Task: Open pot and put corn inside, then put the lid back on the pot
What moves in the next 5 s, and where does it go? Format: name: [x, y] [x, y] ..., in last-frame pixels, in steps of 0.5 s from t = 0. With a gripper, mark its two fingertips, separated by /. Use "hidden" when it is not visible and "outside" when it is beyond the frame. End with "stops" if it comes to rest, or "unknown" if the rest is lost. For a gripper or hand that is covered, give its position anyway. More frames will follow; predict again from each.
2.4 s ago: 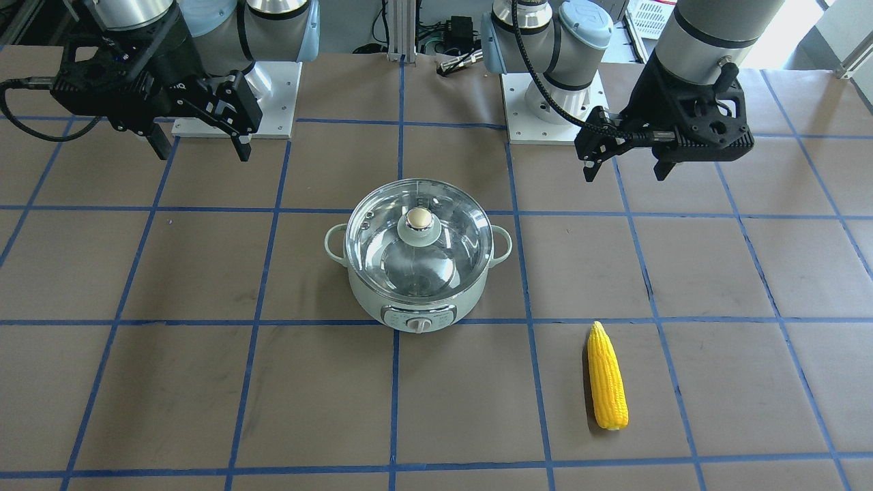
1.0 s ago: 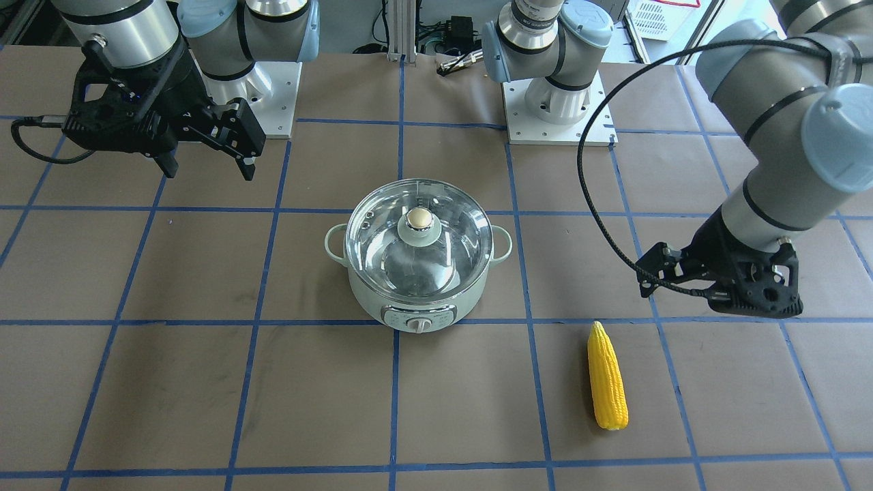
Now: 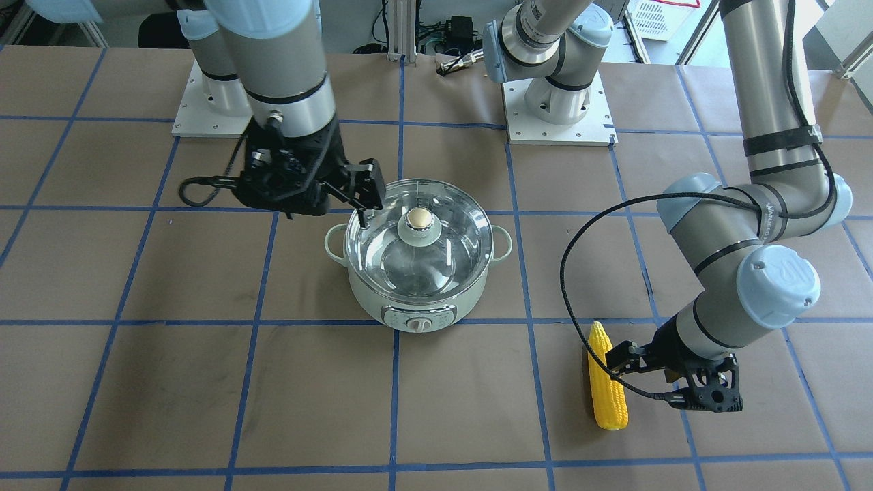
glass pot lid with knob: [417, 237] [417, 237] [417, 237] [417, 237] [417, 237] [417, 237] [417, 237] [417, 237] [417, 237] [397, 231] [332, 211]
yellow corn cob: [607, 376] [607, 376] [607, 376] [607, 376] [608, 374] [615, 350] [627, 299] [634, 266] [642, 234] [631, 210] [581, 205]
robot's left gripper: [664, 377]/[613, 375] [646, 381]/[598, 379] [638, 383]/[591, 382] [629, 385]/[589, 383] [615, 383]/[593, 383] [626, 350]/[604, 350] [631, 309]/[612, 309] [636, 261]/[616, 261] [648, 225]/[627, 225] [651, 216]/[630, 215] [638, 215]/[617, 215]
robot's right gripper: [362, 222]/[296, 213] [436, 233]/[378, 223] [446, 233]/[392, 225] [446, 230]/[395, 223] [436, 228]/[399, 223] [436, 226]/[401, 221] [436, 226]/[401, 222] [439, 226]/[397, 221] [431, 224]/[400, 221] [429, 221]/[400, 219] [376, 188]/[343, 185]

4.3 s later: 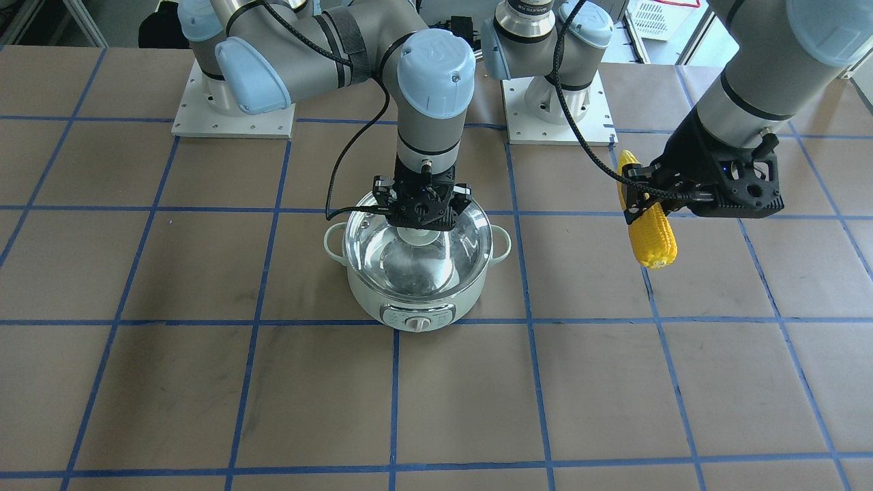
glass pot lid with knob: [417, 237] [352, 217] [287, 197] [229, 178] [227, 177] [226, 176] [225, 176] [224, 176] [227, 176] [237, 177] [311, 199]
yellow corn cob: [647, 211] [597, 206] [547, 201] [496, 199] [439, 227] [418, 241] [417, 248] [416, 255] stops
robot's left gripper: [651, 217]/[629, 216] [649, 215]/[627, 215] [576, 210]/[555, 209] [503, 197]/[482, 196] [438, 222]/[418, 221] [428, 238]/[409, 236] [430, 241]/[411, 239] [444, 247]/[395, 242] [487, 238]/[430, 236] [575, 227]/[511, 225] [638, 206]/[571, 209]
robot's right gripper: [430, 224]/[402, 221] [401, 200]/[369, 197] [297, 166]/[260, 163] [240, 153]/[202, 151] [239, 151]/[201, 149] [239, 151]/[201, 148] [239, 151]/[201, 148] [237, 151]/[198, 149] [233, 151]/[195, 149] [265, 152]/[227, 150] [377, 183]/[343, 182]

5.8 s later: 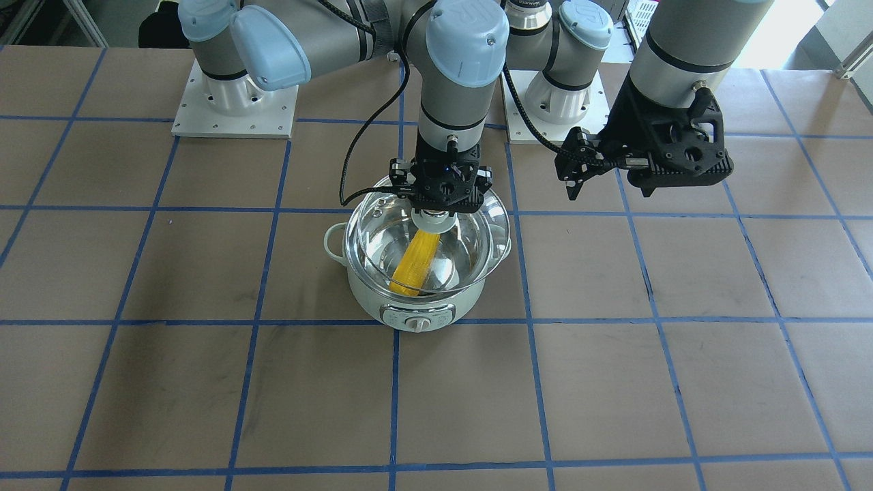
robot's right gripper: [446, 213]/[417, 210] [439, 212]/[410, 210] [436, 214]/[407, 211] [432, 216]/[403, 214] [432, 217]/[403, 215] [429, 220]/[401, 218] stops

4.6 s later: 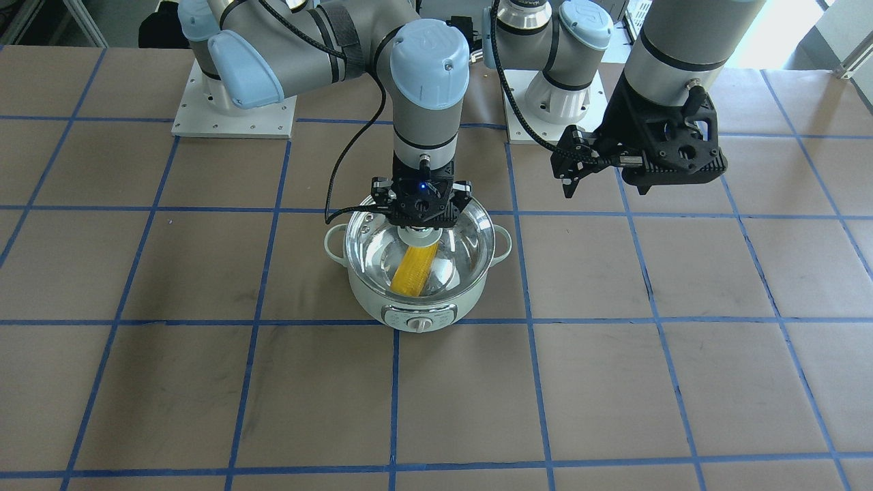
robot's right gripper: [431, 225]/[402, 224] [430, 225]/[401, 224] [429, 225]/[401, 223] [430, 224]/[401, 222] [432, 224]/[404, 222] [433, 224]/[404, 223] [439, 218]/[384, 216] [353, 198]/[289, 196] [233, 150]/[160, 149] [215, 150]/[141, 146] [213, 158]/[140, 152]

